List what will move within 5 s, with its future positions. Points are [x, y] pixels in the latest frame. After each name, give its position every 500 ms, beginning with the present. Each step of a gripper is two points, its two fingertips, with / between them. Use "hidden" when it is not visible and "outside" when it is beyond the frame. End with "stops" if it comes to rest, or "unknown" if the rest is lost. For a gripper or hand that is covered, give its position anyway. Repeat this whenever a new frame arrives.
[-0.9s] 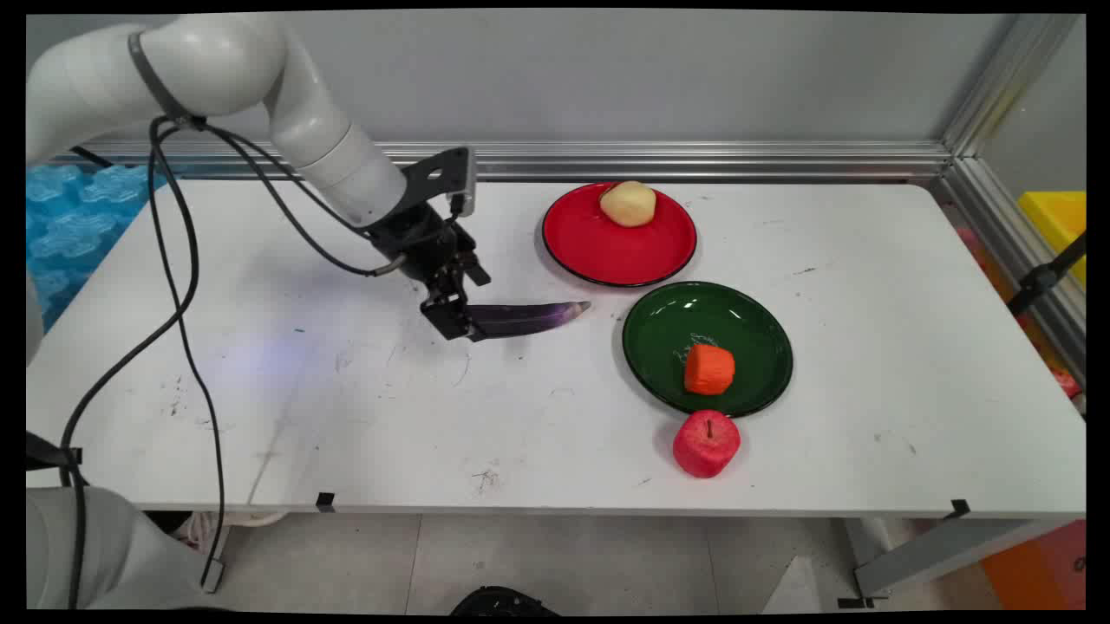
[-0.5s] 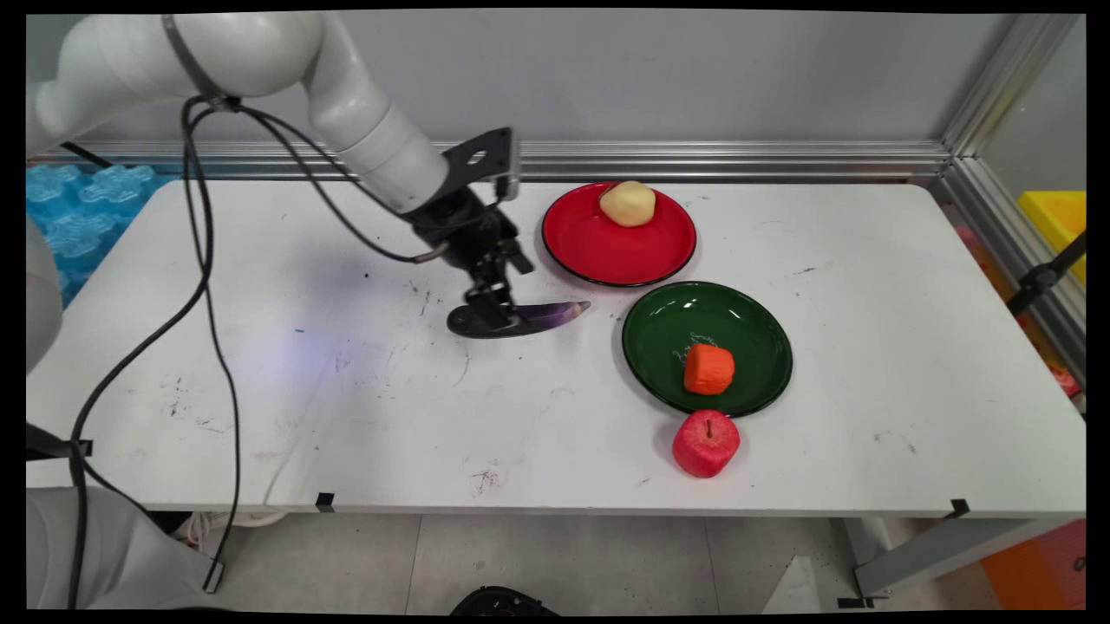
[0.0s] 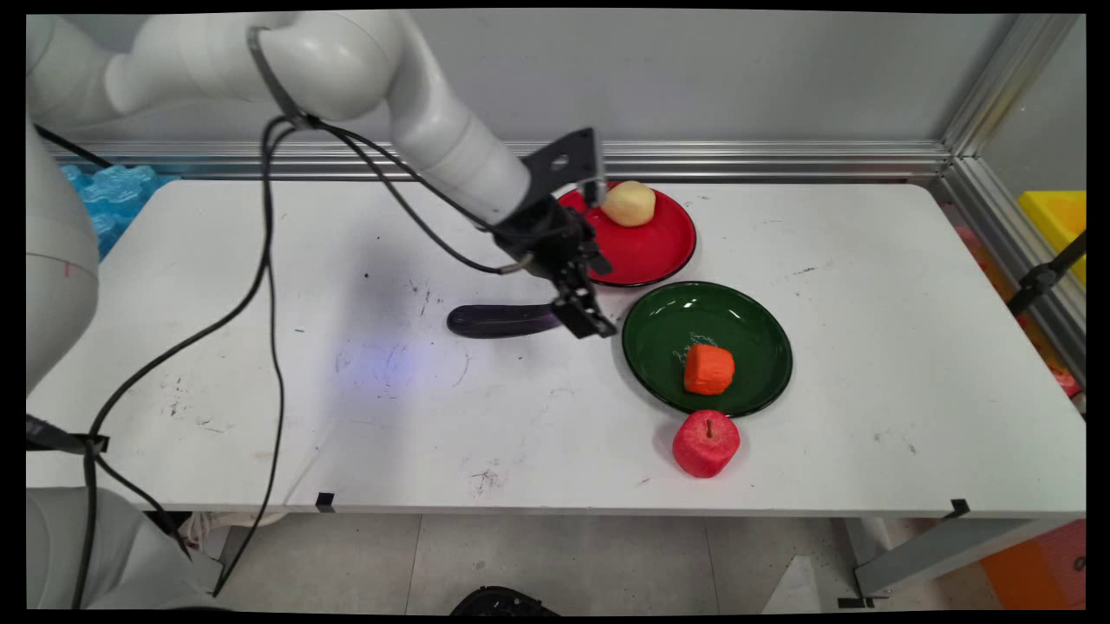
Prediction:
orange carrot piece: [709, 369] [709, 369] [709, 369] [709, 367] [711, 357] [717, 330] [695, 307] [635, 302] [581, 310] [547, 323] [543, 332]
gripper: [610, 333]/[609, 270] [679, 356]/[671, 295] [707, 374]/[697, 319] [723, 385]/[713, 339] [724, 376]/[715, 340] [728, 350]/[720, 315] [705, 328]/[697, 293] [641, 325]/[637, 289] [590, 333]/[589, 296] [560, 345]/[559, 308] [557, 353]/[555, 317]

